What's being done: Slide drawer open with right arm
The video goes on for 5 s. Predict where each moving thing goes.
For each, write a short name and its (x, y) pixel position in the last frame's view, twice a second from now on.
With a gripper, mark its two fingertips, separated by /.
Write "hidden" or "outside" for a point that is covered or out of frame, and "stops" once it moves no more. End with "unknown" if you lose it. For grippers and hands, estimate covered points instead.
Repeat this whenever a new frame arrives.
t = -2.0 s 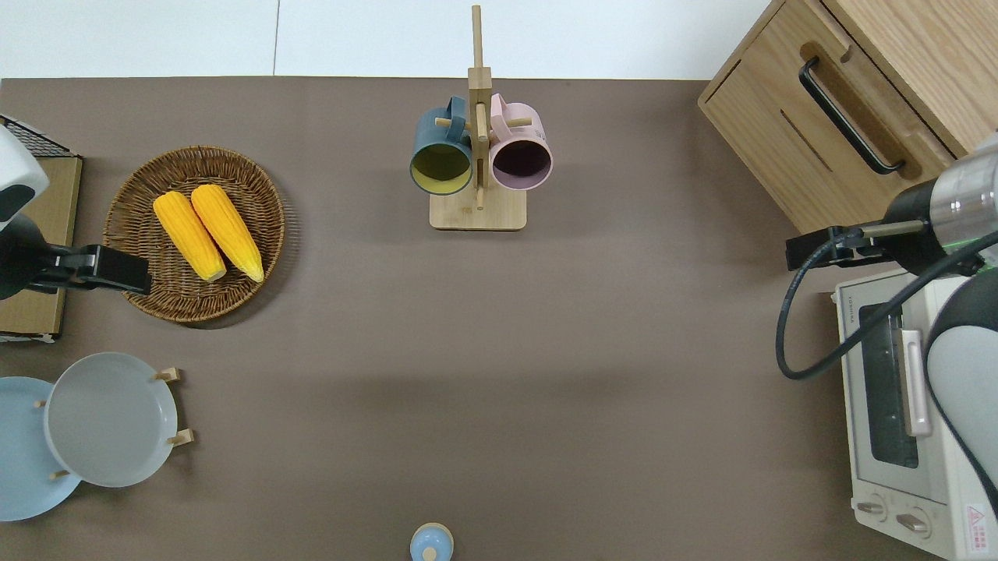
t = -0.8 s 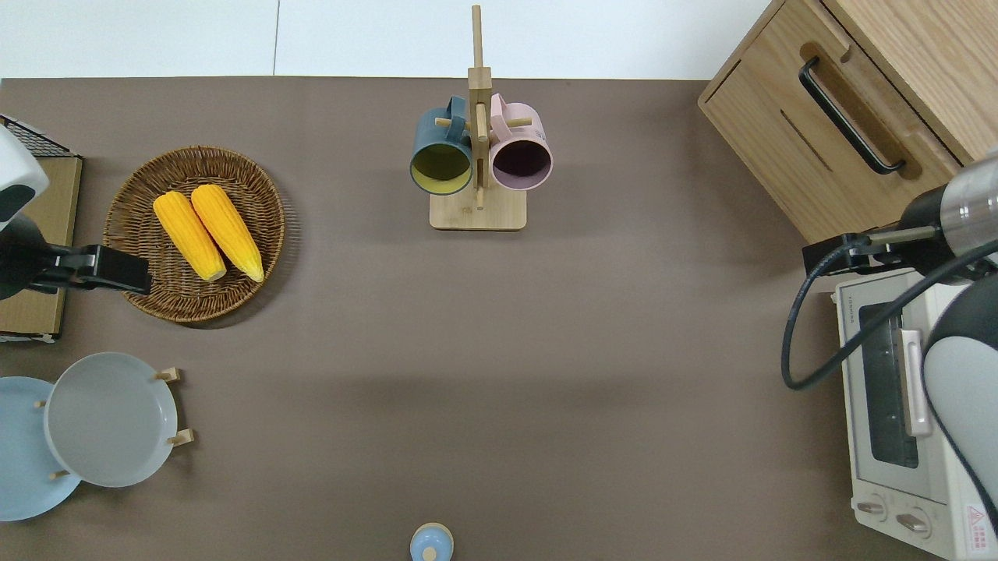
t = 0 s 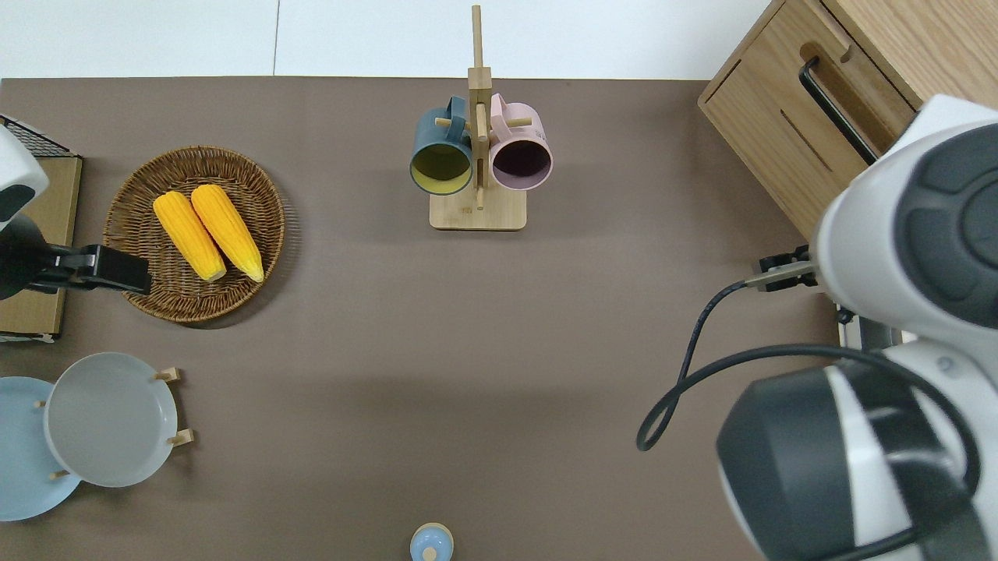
wooden drawer with black handle: (945, 58) (945, 58) (945, 58) (945, 58) (945, 58) (945, 58) (945, 58) (945, 58) (945, 58) (939, 61) (915, 77)
right gripper: (761, 263)/(764, 284) (879, 221)/(869, 236) (902, 170)/(885, 183) (870, 123)/(854, 138) (867, 100)/(849, 119) (869, 99)/(850, 118) (862, 101)/(846, 118) (863, 95)/(848, 114) (851, 104)/(843, 116) (843, 108)/(836, 119) (818, 125)/(812, 135)

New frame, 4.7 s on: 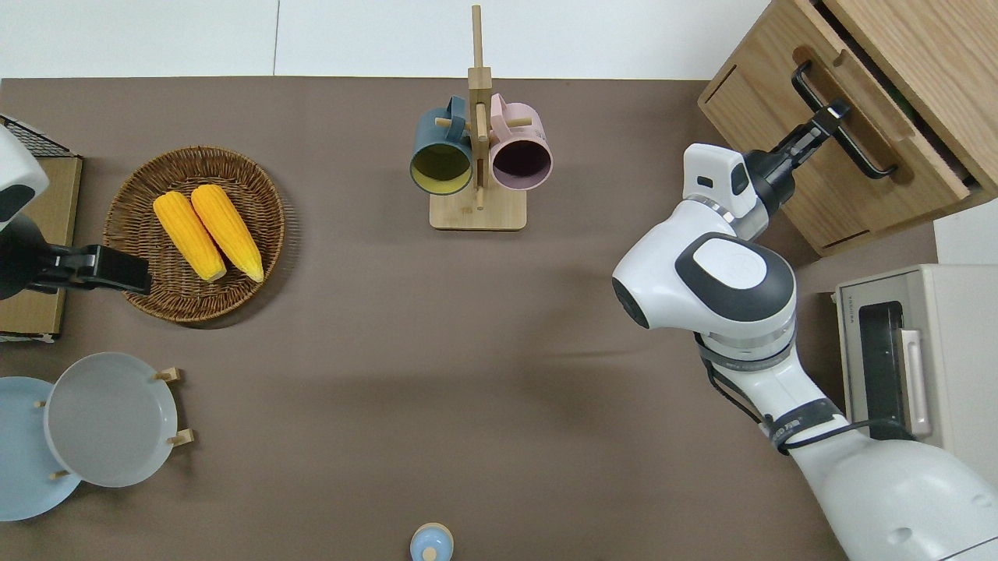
wooden drawer with black handle: (937, 62) (903, 85) (872, 106) (843, 126) (814, 147) (794, 162) (786, 167) stops
small green packet: hidden (850, 145) (831, 158) (803, 179) (775, 199) (755, 214) (747, 220) stops
right gripper: (841, 109)/(834, 120) (807, 132)/(800, 142) (775, 155)/(769, 165) (745, 177)/(739, 187) (714, 200)/(710, 209) (693, 216)/(690, 225) (686, 222)/(682, 232) (682, 223)/(676, 233) (676, 221)/(667, 232) (670, 224)/(659, 236) (665, 233)/(654, 245)

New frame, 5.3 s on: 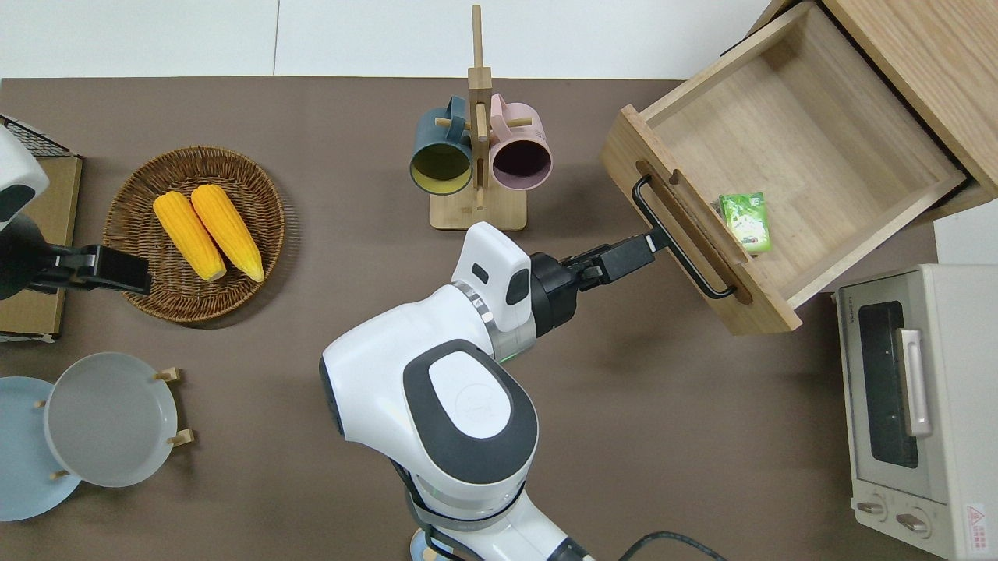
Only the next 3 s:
right gripper: (661, 237)/(650, 251) (702, 266)/(691, 279) (722, 293)/(715, 309) (758, 270)/(759, 292) (810, 268)/(813, 292) (829, 277)/(832, 299) (833, 271)/(835, 294)

